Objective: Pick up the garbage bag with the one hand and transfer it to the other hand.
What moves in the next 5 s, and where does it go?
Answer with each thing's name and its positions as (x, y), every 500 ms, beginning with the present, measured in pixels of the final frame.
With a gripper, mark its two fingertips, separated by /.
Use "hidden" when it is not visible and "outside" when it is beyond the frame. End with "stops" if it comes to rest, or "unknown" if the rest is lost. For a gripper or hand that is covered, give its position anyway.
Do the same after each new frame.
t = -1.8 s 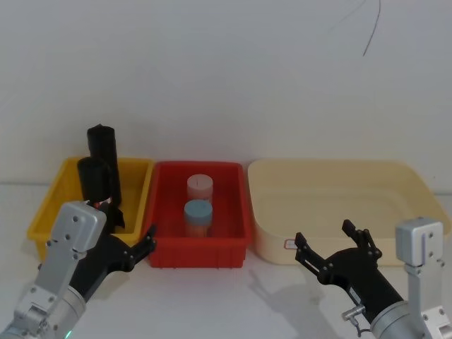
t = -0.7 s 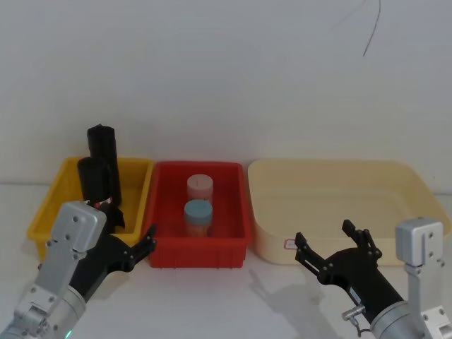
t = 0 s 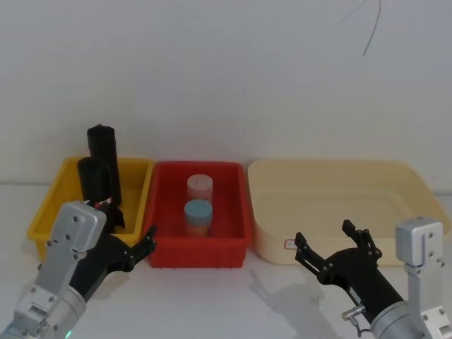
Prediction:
robot's left gripper: (107, 204)/(153, 227) (105, 204)/(150, 226) (68, 206)/(117, 223) (53, 207)/(102, 220) (64, 198)/(111, 210) (77, 187)/(123, 198) (79, 178)/(124, 188) (74, 172)/(120, 182) (74, 170)/(120, 179) (75, 165)/(121, 174) (82, 164)/(117, 170)

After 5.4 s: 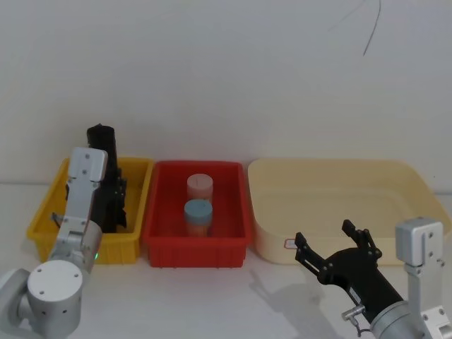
black garbage bag roll: (102, 198) (112, 178) (133, 155) (168, 159) (196, 179) (224, 198) (241, 210) stops
robot's left gripper: (93, 166)/(118, 171) (101, 140)/(123, 146) (122, 113)/(144, 121) (164, 118)/(185, 128) (216, 150)/(234, 161) (236, 169)/(253, 180) stops
robot's right gripper: (297, 238)/(342, 224) (297, 238)/(342, 224) (297, 238)/(342, 224) (297, 238)/(342, 224) (297, 238)/(342, 224) (297, 238)/(342, 224) (294, 239)/(339, 225) (272, 249)/(314, 227) (248, 257)/(287, 231) (237, 251)/(275, 225) (225, 248)/(262, 221)

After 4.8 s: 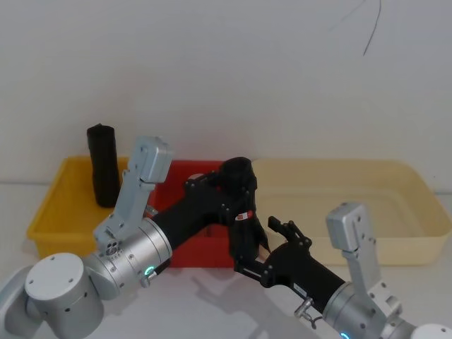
black garbage bag roll: (242, 210) (242, 210) (242, 210) (241, 208) (252, 199) (288, 185) (307, 193) (327, 201) (334, 204) stops
robot's left gripper: (237, 169)/(254, 180) (237, 169)/(254, 180) (237, 169)/(254, 180) (237, 169)/(255, 180) (229, 164)/(264, 186) (227, 163)/(265, 187) (227, 163)/(265, 187) (227, 163)/(265, 187) (226, 164)/(264, 187) (194, 157)/(235, 177) (127, 158)/(172, 175)
robot's right gripper: (230, 249)/(267, 222) (219, 246)/(255, 219) (219, 233)/(250, 214) (222, 227)/(242, 215) (231, 219)/(251, 207) (277, 192)/(297, 184) (318, 170)/(340, 165) (325, 164)/(363, 155) (318, 138)/(359, 124) (286, 132)/(326, 114) (241, 153)/(278, 133)

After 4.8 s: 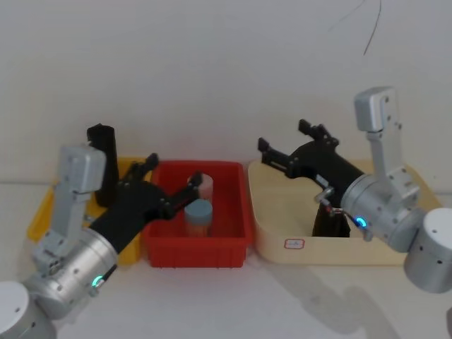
blue-lidded toothpick jar: (198, 220) (198, 220) (198, 220) (198, 220) (200, 219) (203, 218) (203, 219) (203, 219) (203, 219) (203, 219) (206, 204)
robot's left gripper: (157, 156)/(199, 174) (84, 166)/(132, 180) (47, 175)/(97, 187) (36, 178)/(87, 189) (32, 179)/(84, 189) stops
robot's right gripper: (258, 144)/(297, 125) (217, 170)/(252, 150) (192, 197)/(224, 176) (179, 218)/(209, 195) (177, 222)/(206, 198) (179, 216)/(209, 192) (180, 210)/(209, 186) (177, 215)/(207, 190) (179, 219)/(208, 197) (184, 216)/(207, 199) (188, 197)/(208, 183)

